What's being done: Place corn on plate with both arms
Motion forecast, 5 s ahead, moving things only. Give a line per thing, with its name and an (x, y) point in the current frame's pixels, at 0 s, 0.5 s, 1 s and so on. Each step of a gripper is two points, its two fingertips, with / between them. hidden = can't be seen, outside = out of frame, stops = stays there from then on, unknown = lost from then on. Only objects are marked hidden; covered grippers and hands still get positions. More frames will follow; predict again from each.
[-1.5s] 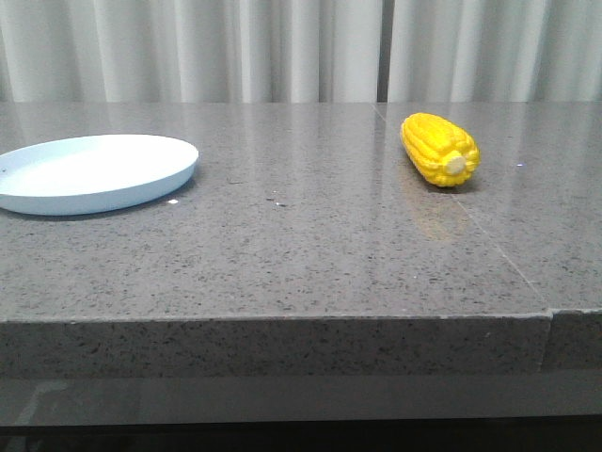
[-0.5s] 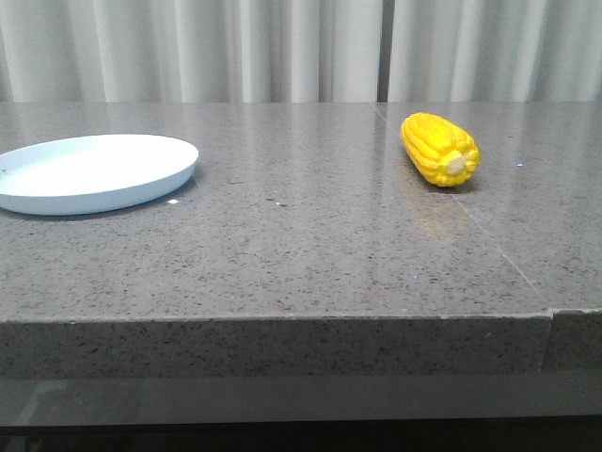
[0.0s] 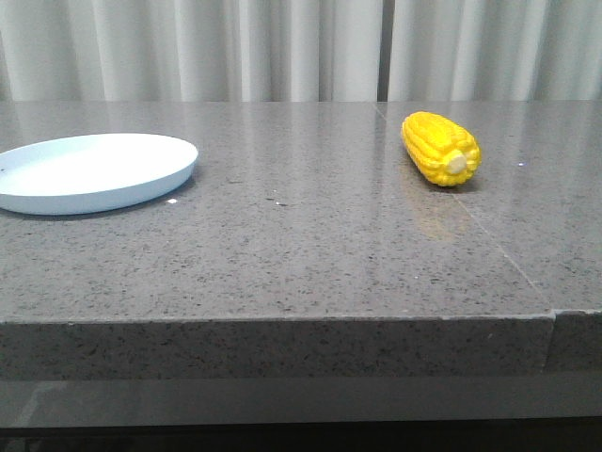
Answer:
light blue plate: (91, 174) (91, 174) (91, 174) (91, 174) (91, 174) (91, 174) (92, 174) (106, 161) (232, 140) (251, 174) (251, 174)
robot's left gripper: outside outside outside outside outside outside/(6, 111) outside/(2, 137) (9, 96)/(12, 96) (149, 85)/(150, 84) (155, 98)/(181, 89) outside

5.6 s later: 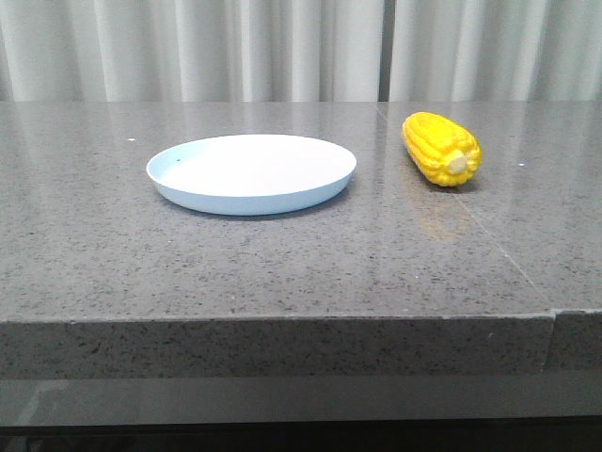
yellow corn cob: (441, 149) (441, 149) (441, 149) (441, 149) (441, 149) (441, 149) (446, 149) (364, 151) (282, 153) stops
robot's right gripper: outside outside outside outside (477, 14)/(546, 36) (413, 126)/(471, 140) (424, 125)/(460, 134) (373, 38)/(412, 56) (246, 116)/(286, 135) (241, 75)/(307, 106) outside

